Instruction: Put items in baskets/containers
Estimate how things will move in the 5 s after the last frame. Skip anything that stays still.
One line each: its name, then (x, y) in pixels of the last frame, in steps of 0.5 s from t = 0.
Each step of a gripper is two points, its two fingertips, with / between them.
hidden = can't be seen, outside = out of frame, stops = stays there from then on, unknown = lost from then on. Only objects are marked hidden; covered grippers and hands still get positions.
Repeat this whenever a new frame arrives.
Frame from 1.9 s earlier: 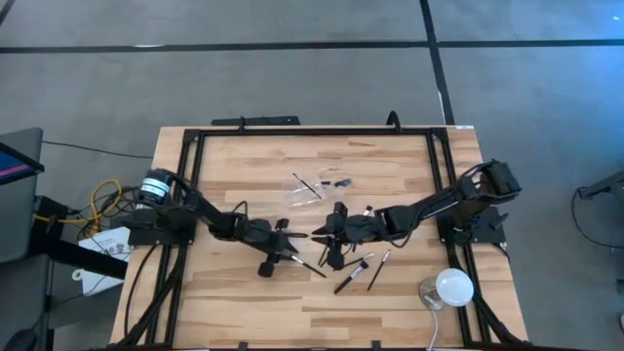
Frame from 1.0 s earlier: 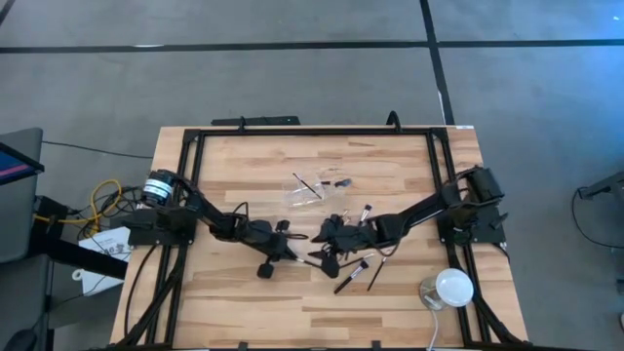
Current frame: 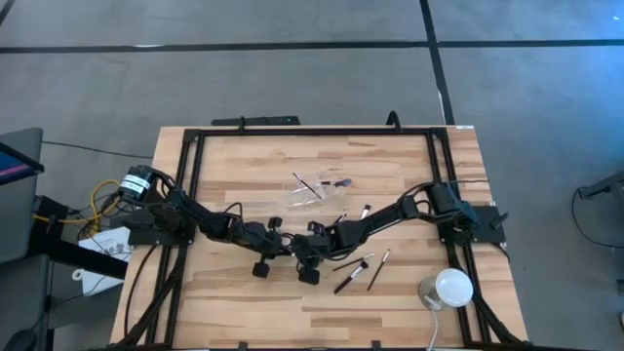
slim black makeup brush with silver ferrule: (307, 257) (302, 253) (294, 229) (292, 188) (290, 186) (290, 190) stops
robot's left gripper: (292, 256)/(292, 256) (294, 256)/(292, 260) (277, 259)/(275, 263) (276, 257)/(275, 260) stops
robot's right gripper: (298, 257)/(299, 254) (298, 255)/(298, 255) (295, 208)/(296, 206) (284, 178)/(285, 177) (284, 181)/(284, 180) (284, 185)/(288, 180) (282, 213)/(285, 202) (340, 211)/(347, 201) (360, 213)/(369, 210) (367, 208)/(376, 206) (369, 203)/(378, 202)

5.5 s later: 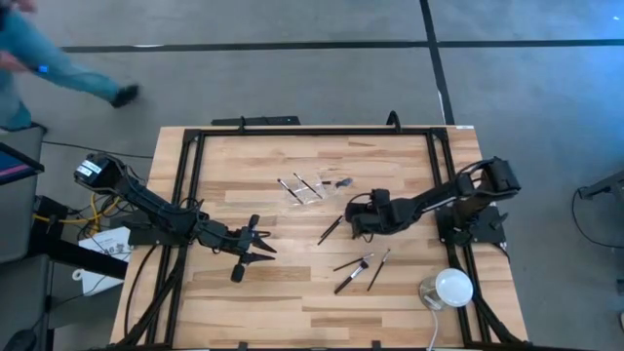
thick flat black makeup brush: (362, 222) (363, 223) (364, 223) (355, 223) (333, 199) (315, 180) (312, 184) stops
robot's right gripper: (359, 209)/(368, 210) (359, 206)/(365, 207) (356, 209)/(357, 209) (341, 204)/(341, 204) (315, 167)/(316, 166) (306, 167)/(306, 167) (303, 174)/(304, 173) (301, 180)/(304, 176) (311, 222)/(314, 211) (356, 249)/(365, 245) (378, 259)/(388, 259)

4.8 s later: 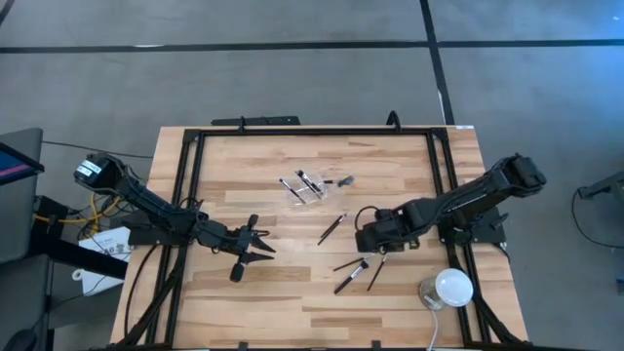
long thin black makeup brush: (378, 270) (378, 270) (382, 268) (377, 255) (362, 241) (354, 236) (352, 233) (352, 232) (352, 232) (343, 217) (331, 197)
robot's right gripper: (371, 251)/(381, 250) (381, 259)/(391, 259) (377, 249)/(382, 248) (373, 241)/(374, 241) (348, 221)/(348, 221) (335, 215)/(335, 215) (347, 221)/(353, 217) (348, 230)/(354, 226) (346, 230)/(352, 226) (349, 226)/(350, 226) (333, 206)/(333, 205)

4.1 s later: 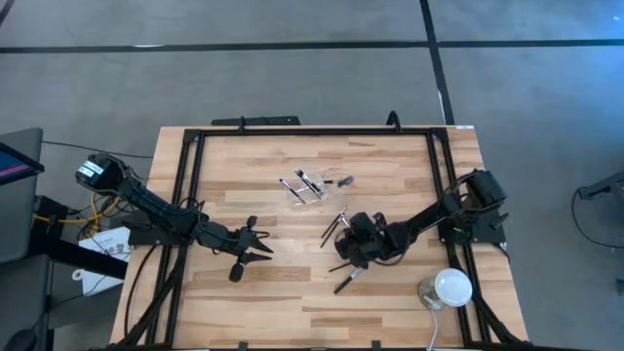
long thin black makeup brush: (352, 232) (340, 212) (328, 191) (316, 171) (300, 177) (288, 185) stops
robot's left gripper: (274, 253)/(273, 258) (274, 253)/(273, 258) (274, 253)/(273, 258) (274, 253)/(273, 258) (274, 253)/(273, 258) (274, 253)/(273, 258) (274, 253)/(273, 258) (291, 253)/(291, 258) (320, 231)/(321, 236) (326, 230)/(327, 233) (327, 226)/(329, 233)
robot's right gripper: (345, 229)/(350, 225) (348, 226)/(349, 225) (328, 193)/(328, 193) (308, 164)/(308, 163) (283, 169)/(284, 169) (279, 178)/(280, 176) (278, 183)/(282, 179) (326, 205)/(330, 198) (361, 224)/(364, 218) (360, 199)/(363, 196) (349, 204)/(350, 203)

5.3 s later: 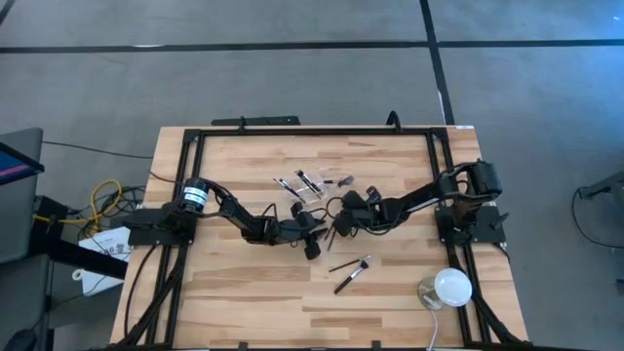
small thin black makeup brush: (332, 226) (332, 227) (332, 228) (328, 229) (315, 231) (314, 230) (315, 229) (316, 228) (315, 227) (314, 226) (312, 238)
thin pointed black makeup brush: (334, 231) (334, 234) (333, 237) (332, 238) (332, 238) (332, 238) (332, 238) (332, 239) (331, 247) (329, 254) (329, 257)
robot's left gripper: (326, 223)/(328, 229) (326, 224)/(328, 230) (329, 231)/(331, 238) (325, 235)/(327, 241) (309, 234)/(311, 241) (305, 231)/(307, 236) (305, 231)/(306, 232) (308, 223)/(311, 229) (308, 226)/(311, 231) (308, 231)/(308, 232) (311, 241)/(311, 242)
robot's right gripper: (344, 210)/(344, 210) (340, 221)/(340, 221) (339, 222)/(339, 222) (339, 222)/(339, 222) (339, 222)/(339, 222) (339, 222)/(339, 222) (338, 222)/(338, 222) (338, 222)/(338, 222) (337, 223)/(337, 223) (332, 221)/(333, 220) (317, 235)/(320, 224)

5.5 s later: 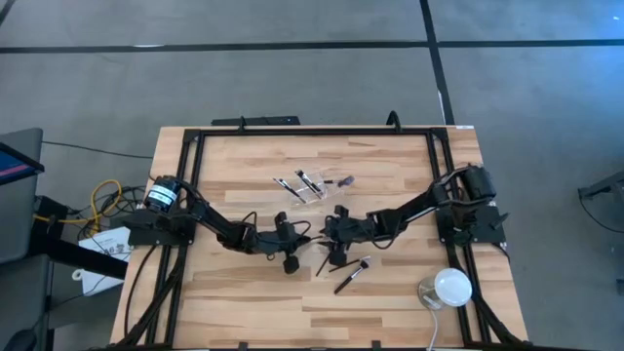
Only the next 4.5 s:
small thin black makeup brush: (312, 239) (313, 239) (316, 243) (314, 239) (312, 235) (316, 222) (319, 209) (317, 206) hidden (312, 187)
robot's left gripper: (310, 241)/(310, 242) (310, 241)/(310, 241) (311, 244)/(311, 244) (311, 233)/(312, 238) (299, 220)/(301, 226) (279, 216)/(281, 222) (278, 215)/(280, 221) (278, 215)/(280, 221) (284, 224)/(286, 230) (321, 251)/(322, 257)
robot's right gripper: (318, 243)/(319, 233) (315, 241)/(316, 234) (316, 241)/(316, 240) (319, 237)/(319, 236) (322, 209)/(322, 209) (338, 167)/(337, 167) (344, 177)/(344, 177) (337, 177)/(335, 175) (326, 186)/(325, 182) (357, 203)/(358, 199)

